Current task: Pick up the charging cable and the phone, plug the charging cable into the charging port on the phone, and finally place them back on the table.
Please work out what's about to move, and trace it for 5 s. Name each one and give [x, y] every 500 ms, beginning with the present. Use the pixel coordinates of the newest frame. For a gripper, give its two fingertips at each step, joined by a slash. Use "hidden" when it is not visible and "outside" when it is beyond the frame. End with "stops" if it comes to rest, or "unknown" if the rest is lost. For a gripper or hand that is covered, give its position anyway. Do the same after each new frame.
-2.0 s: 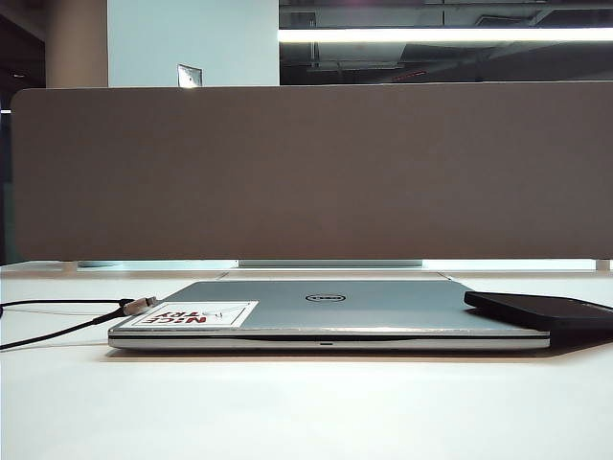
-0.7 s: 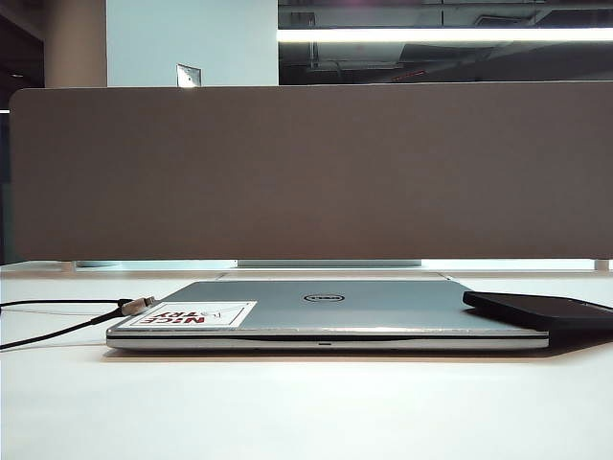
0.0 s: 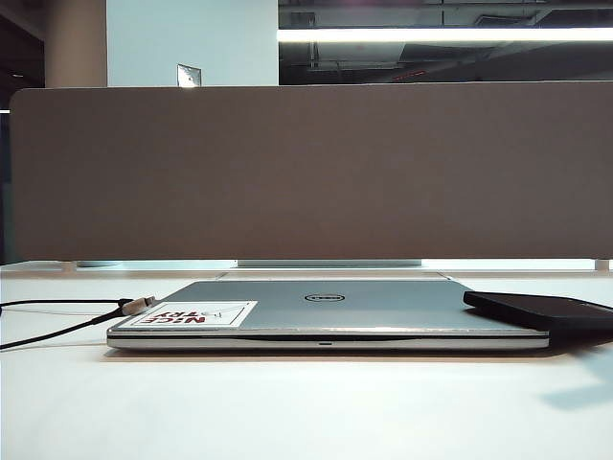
robot's left gripper: outside [64, 140]/[68, 140] [86, 204]/[89, 204] [76, 231]/[80, 233] [70, 261]/[89, 292] [87, 258]/[103, 293] [92, 298]/[106, 335] [97, 294]/[111, 329] [105, 294]/[119, 329] [108, 298]/[123, 333] [111, 310]/[117, 326]

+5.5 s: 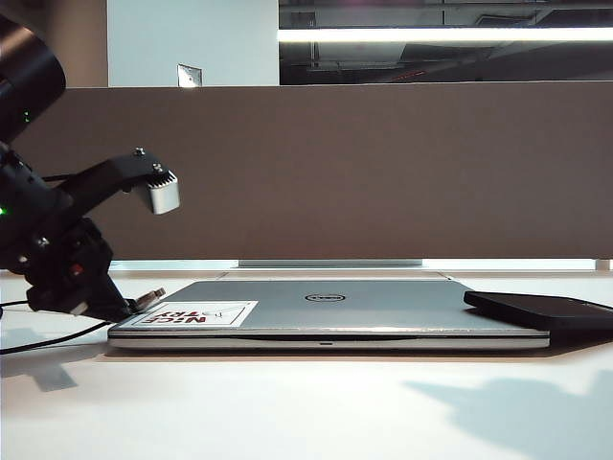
black charging cable with silver plug: [91, 329] [106, 274] [117, 274] [137, 298] [147, 315] [160, 323] [164, 321] [165, 318] stops
black smartphone: [548, 311] [548, 311] [548, 311] [548, 311] [548, 311] [548, 311] [548, 311] [548, 311] [547, 311] [533, 306] [517, 301]
robot's left gripper: [130, 316]/[132, 319] [150, 220]/[154, 221] [177, 221]/[182, 219] [215, 236]/[219, 236] [216, 260]/[221, 258] [243, 261]/[248, 260] [244, 260]/[249, 259] [252, 245]/[257, 243] stops
robot's right gripper: outside outside outside outside outside outside [580, 247]/outside [574, 263]/outside [558, 298]/outside [532, 292]/[585, 346] [517, 292]/[561, 343]

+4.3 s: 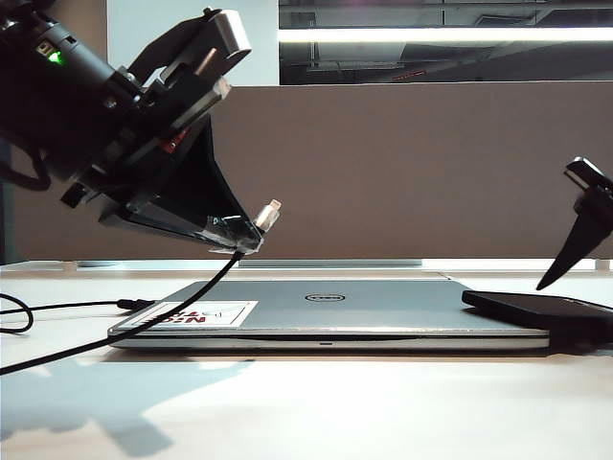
black smartphone: [545, 310] [518, 301] [517, 301] [498, 289] [487, 274] [487, 259] [506, 251] [539, 253] [573, 254] [580, 277] [577, 304]
robot's right gripper: [546, 295]/[603, 346] [518, 294]/[563, 346] [520, 293]/[564, 343] [526, 297]/[564, 338] [515, 282]/[520, 288] [508, 263]/[512, 269] [530, 220]/[536, 224] [544, 182]/[550, 186] [589, 203]/[596, 205] [611, 268]/outside [603, 274]/[611, 274]

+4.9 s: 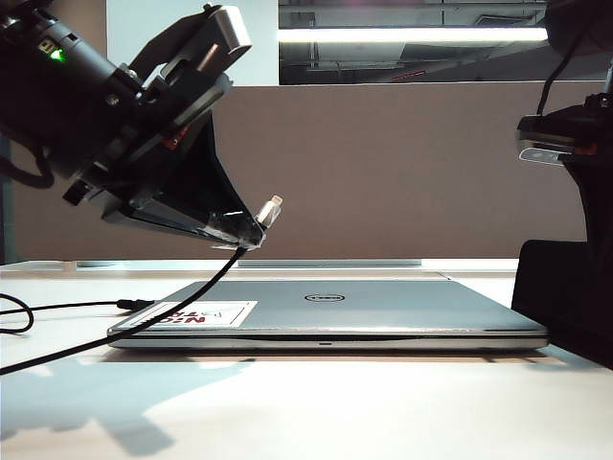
black charging cable with silver plug: [168, 313] [168, 313] [168, 313] [170, 308] [179, 303] [195, 313] [203, 317] [205, 311] [207, 298] [208, 292] [209, 292]
black smartphone: [578, 304] [576, 303] [568, 293] [514, 223] [437, 125] [415, 110] [394, 94] [375, 89] [355, 90] [343, 92] [339, 97]
robot's left gripper: [254, 240]/[259, 239] [255, 240]/[259, 239] [254, 241]/[259, 239] [256, 238]/[261, 236] [274, 208]/[280, 204] [303, 212]/[308, 208] [319, 210]/[325, 205] [326, 192]/[331, 186] [333, 172]/[338, 166] [335, 162]/[340, 156] [336, 158]/[341, 151]
robot's right gripper: [604, 273]/[611, 274] [593, 301]/[610, 302] [587, 322]/[592, 323] [517, 222]/[521, 224] [407, 114]/[409, 117] [393, 108]/[395, 112] [371, 95]/[372, 99] [359, 81]/[359, 86] [329, 91]/[329, 96] [328, 81]/[328, 86] [316, 93]/[316, 98]

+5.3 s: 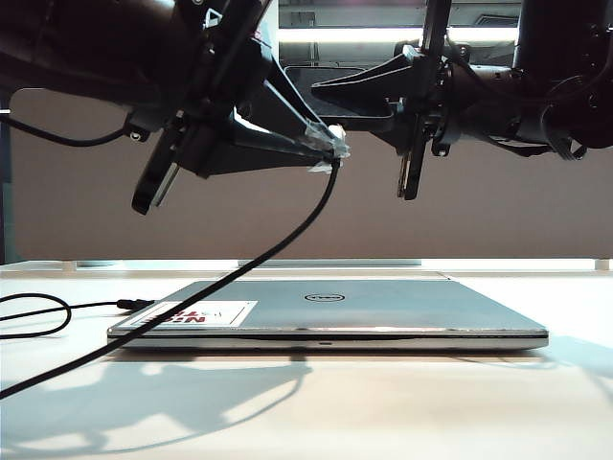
black smartphone: [336, 100] [332, 98] [332, 95] [336, 93] [337, 83] [338, 82] [338, 81] [338, 85] [335, 89] [336, 94] [336, 102]
robot's left gripper: [336, 158]/[342, 151] [340, 149]/[346, 142] [342, 148]/[348, 141] [343, 145]/[348, 138] [343, 139]/[348, 132] [344, 139]/[349, 132] [341, 133]/[346, 126] [333, 135]/[337, 128] [332, 139]/[337, 132] [331, 142]/[335, 135] [319, 150]/[340, 120]
robot's right gripper: [315, 92]/[315, 97] [315, 92]/[315, 97] [306, 85]/[306, 90] [314, 86]/[314, 91] [316, 75]/[315, 80] [315, 74]/[315, 79] [316, 72]/[315, 77] [316, 77]/[315, 82] [313, 79]/[312, 84] [311, 85]/[311, 90] [312, 95]/[312, 100]

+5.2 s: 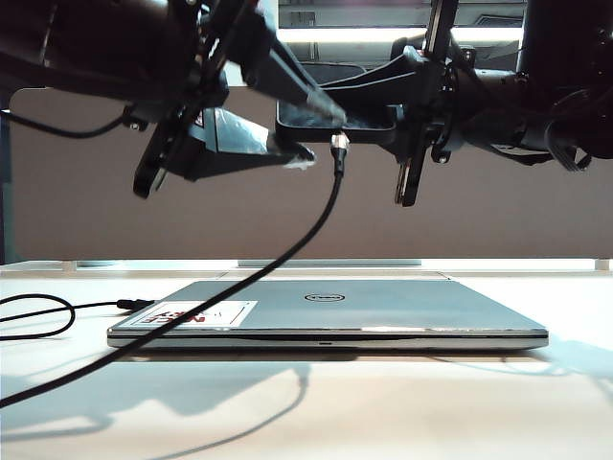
black charging cable with silver plug: [216, 300] [217, 293] [218, 323] [225, 326] [230, 329] [265, 354] [278, 381] [289, 408] [292, 413] [298, 410] [306, 406]
black smartphone: [335, 104] [346, 117] [365, 160] [393, 180] [403, 171] [436, 197] [488, 230] [542, 263] [552, 273] [554, 286] [557, 302]
robot's left gripper: [312, 155]/[340, 117] [306, 154]/[344, 104] [267, 97]/[271, 92] [236, 98]/[239, 94] stops
robot's right gripper: [311, 96]/[311, 101] [330, 106]/[330, 111] [343, 160]/[343, 164] [381, 180]/[382, 184] [390, 173]/[392, 176] [414, 203]/[417, 206] [527, 235]/[530, 237] [548, 266]/[551, 269] [544, 280]/[547, 282] [535, 296]/[538, 298] [541, 300]/[576, 319]

